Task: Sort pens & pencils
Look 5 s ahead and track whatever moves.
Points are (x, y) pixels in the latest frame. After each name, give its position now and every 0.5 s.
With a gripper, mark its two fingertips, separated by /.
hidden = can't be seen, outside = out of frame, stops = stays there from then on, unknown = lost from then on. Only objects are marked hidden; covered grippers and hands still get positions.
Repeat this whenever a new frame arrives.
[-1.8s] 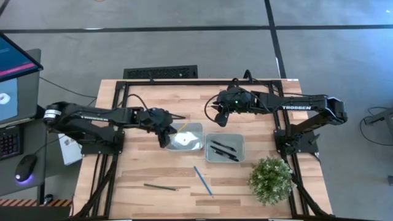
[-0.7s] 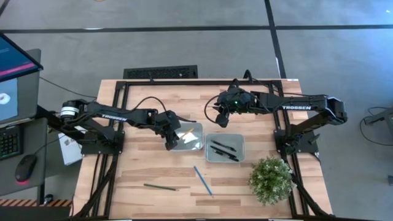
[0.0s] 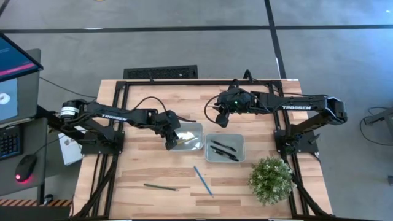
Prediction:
robot's left gripper: (179, 138)/(179, 138) (180, 133)/(180, 133) (174, 143)/(174, 143) (164, 162)/(164, 162) (166, 176)/(165, 180) (161, 183)/(160, 188) (155, 185)/(155, 190) (153, 183)/(153, 188) stops

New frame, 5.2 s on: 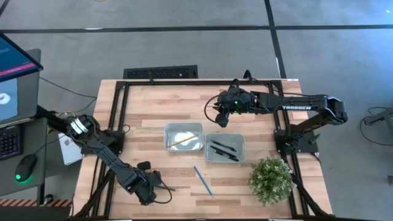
dark green pencil: (161, 187) (160, 182) (161, 181) (163, 181) (165, 170) (175, 156) (181, 146) (182, 140) stops
robot's left gripper: (152, 183)/(153, 186) (152, 184)/(153, 184) (153, 184)/(153, 184) (154, 184)/(154, 185) (159, 173)/(159, 174) (167, 154)/(167, 155) (174, 144)/(174, 145) (179, 134)/(179, 134) (177, 133)/(176, 133) (176, 135)/(176, 136) (178, 136)/(178, 137)
robot's right gripper: (213, 108)/(214, 104) (213, 108)/(214, 104) (213, 108)/(214, 104) (213, 108)/(214, 104) (213, 108)/(214, 104) (213, 108)/(214, 104) (216, 110)/(217, 107) (222, 113)/(223, 110) stops

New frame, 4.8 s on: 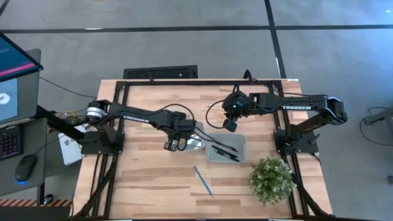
robot's left gripper: (179, 134)/(179, 135) (177, 137)/(177, 138) (176, 140)/(176, 140) (173, 138)/(172, 141) (169, 134)/(169, 137) (190, 145)/(188, 148) (197, 153)/(196, 155) (202, 159)/(200, 161) (204, 167)/(202, 169) (204, 171)/(202, 173) (203, 169)/(199, 173)

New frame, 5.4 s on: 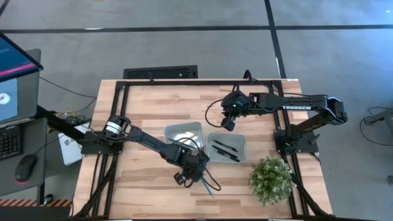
blue pencil: (203, 182) (203, 182) (203, 182) (203, 182) (204, 181) (201, 180) (195, 173) (191, 158) (188, 142) (185, 140) (185, 139)
robot's left gripper: (201, 173)/(197, 176) (200, 172)/(196, 176) (196, 170)/(193, 174) (195, 171)/(194, 173) (195, 172)/(195, 172) (194, 174)/(194, 174) (188, 171)/(188, 171) (188, 153)/(188, 154) (179, 140)/(179, 140) (173, 137)/(173, 137) (173, 137)/(173, 137)

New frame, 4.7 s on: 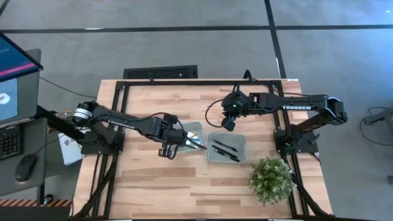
robot's left gripper: (173, 136)/(173, 137) (176, 139)/(176, 140) (174, 138)/(173, 138) (173, 136)/(173, 140) (172, 130)/(171, 133) (167, 113)/(167, 117) (160, 100)/(161, 103) (147, 96)/(149, 100) (142, 99)/(144, 102) (141, 102)/(143, 105) (145, 105)/(147, 108)
robot's right gripper: (222, 114)/(223, 110) (222, 114)/(223, 110) (222, 113)/(223, 110) (222, 113)/(223, 110) (226, 110)/(228, 107) (233, 101)/(234, 97) (237, 94)/(238, 90) (257, 88)/(259, 84) (265, 95)/(267, 91) (267, 97)/(269, 94) (260, 99)/(262, 96)

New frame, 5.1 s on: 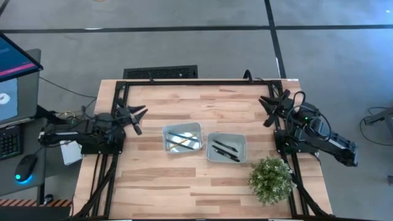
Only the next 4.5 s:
robot's left gripper: (146, 106)/(148, 109) (148, 109)/(149, 112) (148, 110)/(150, 113) (148, 110)/(150, 113) (149, 111)/(150, 113) (150, 112)/(151, 115) (153, 118)/(154, 121) (153, 121)/(154, 124) stops
robot's right gripper: (259, 99)/(261, 96) (254, 103)/(256, 100) (253, 104)/(255, 101) (250, 105)/(251, 102) stops

